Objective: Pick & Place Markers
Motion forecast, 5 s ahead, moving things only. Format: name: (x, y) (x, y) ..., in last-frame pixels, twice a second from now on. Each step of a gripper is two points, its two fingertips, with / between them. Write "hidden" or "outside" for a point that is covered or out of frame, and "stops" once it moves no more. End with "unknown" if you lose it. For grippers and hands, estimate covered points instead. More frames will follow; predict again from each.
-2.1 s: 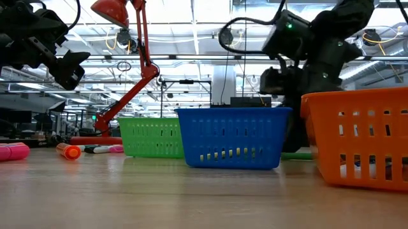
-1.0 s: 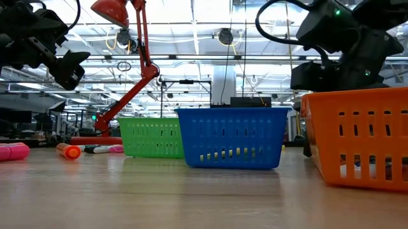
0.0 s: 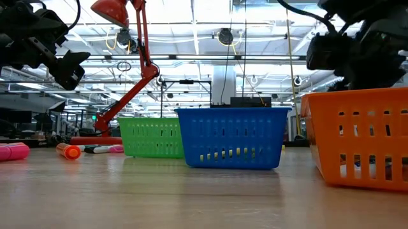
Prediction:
green toothbrush: hidden hidden hidden hidden hidden hidden (305, 43) (252, 56) (237, 81) (242, 153) (242, 153)
robot's right gripper: (325, 124)/(319, 133) (361, 159)/(356, 166) outside outside outside (403, 163)/(404, 163) (304, 64)/(304, 66) (230, 68)/(231, 70) (223, 70)/(223, 80) (219, 59)/(219, 69) (265, 109)/(271, 108)

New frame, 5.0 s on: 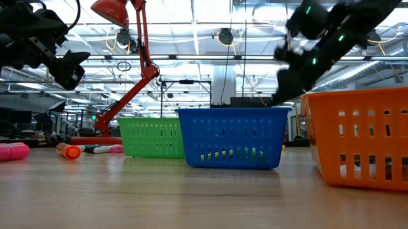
yellow toothbrush: (264, 148) (264, 148) (264, 122) (263, 97) (263, 72) (239, 63) (237, 134) (237, 155) stops
robot's right gripper: (265, 109)/(271, 108) (265, 145)/(270, 144) (275, 164)/(276, 163) (274, 146)/(275, 146) (257, 74)/(257, 76) (228, 70)/(229, 73) (227, 95)/(232, 104) (235, 35)/(237, 45) (276, 65)/(278, 65) (284, 85)/(284, 85) (300, 88)/(300, 88)

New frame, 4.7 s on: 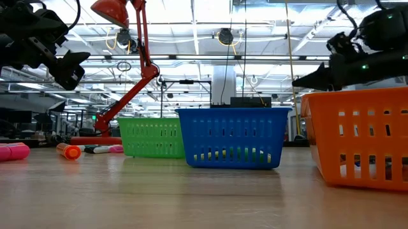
robot's left gripper: (88, 54)/(64, 26) (88, 54)/(64, 26) (88, 54)/(64, 26) (91, 47)/(67, 19) (108, 62)/(99, 40) (112, 102)/(123, 89) (127, 134)/(143, 129) (118, 154)/(136, 154) (122, 154)/(128, 155) (137, 132)/(140, 132) (185, 81)/(187, 79)
robot's right gripper: (291, 83)/(291, 83) (303, 88)/(303, 88) (307, 83)/(307, 83) stops

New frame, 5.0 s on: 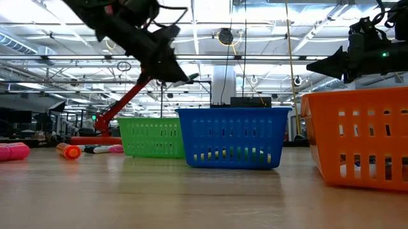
green-capped marker: (185, 80) (214, 100) hidden hidden hidden hidden hidden hidden hidden hidden hidden
green-capped marker: (82, 148) (82, 148) (82, 148) (82, 148) (82, 148) (82, 148) (81, 148) (76, 147) (94, 126) (168, 69) (207, 83)
robot's left gripper: (185, 81)/(187, 79) (212, 100)/(214, 99) (212, 108)/(214, 106) (203, 106)/(211, 102) (115, 113)/(121, 114) (76, 144)/(85, 144) (71, 154)/(82, 154) (72, 156)/(76, 156) (100, 127)/(103, 126) (170, 70)/(171, 68) (211, 94)/(212, 93)

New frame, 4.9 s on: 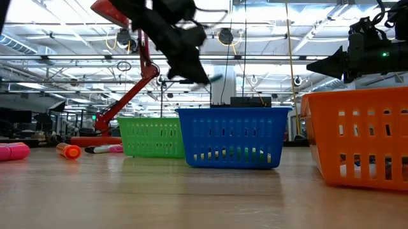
robot's left gripper: (206, 84)/(207, 83) (211, 118)/(213, 116) (198, 110)/(203, 106) (115, 119)/(122, 119) (99, 138)/(108, 138) (105, 138)/(114, 138) (101, 151)/(110, 151) (100, 152)/(106, 153) (114, 135)/(117, 135) (183, 76)/(184, 74) (210, 102)/(211, 101)

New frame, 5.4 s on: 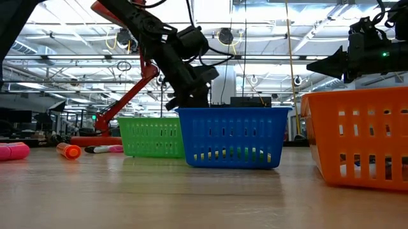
red-capped marker: (110, 148) (110, 148) (110, 148) (110, 148) (112, 148) (119, 148) hidden hidden (202, 80) hidden hidden
robot's left gripper: (207, 120)/(211, 118) (189, 116)/(199, 111) (123, 119)/(135, 119) (118, 143)/(132, 142) (124, 146)/(136, 144) (117, 154)/(125, 154) (127, 135)/(129, 134) (188, 59)/(189, 56) (206, 90)/(208, 90) (213, 126)/(215, 125) (214, 125)/(216, 125)

